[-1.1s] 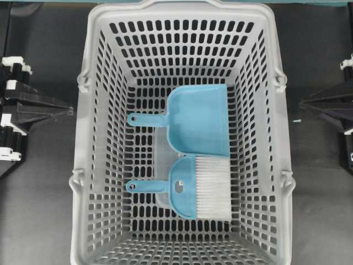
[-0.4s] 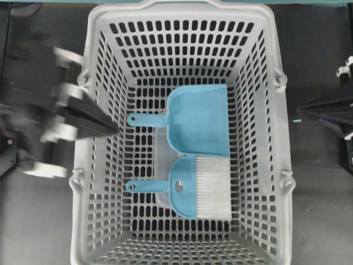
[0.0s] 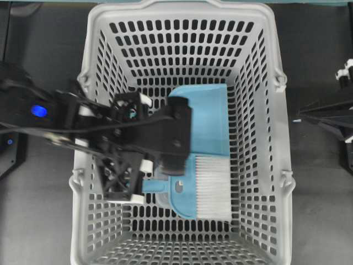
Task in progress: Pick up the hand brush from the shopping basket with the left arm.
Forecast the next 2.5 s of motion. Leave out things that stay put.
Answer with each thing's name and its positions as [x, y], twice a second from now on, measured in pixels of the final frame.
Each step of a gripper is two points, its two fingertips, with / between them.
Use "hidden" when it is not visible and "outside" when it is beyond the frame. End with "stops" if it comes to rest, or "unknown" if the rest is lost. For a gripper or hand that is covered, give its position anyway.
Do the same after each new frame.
left gripper: [136, 119]/[130, 176] [137, 129]/[133, 183] [140, 151]/[136, 200] [141, 155]/[138, 202] [142, 160]/[139, 204] [143, 160]/[140, 203]

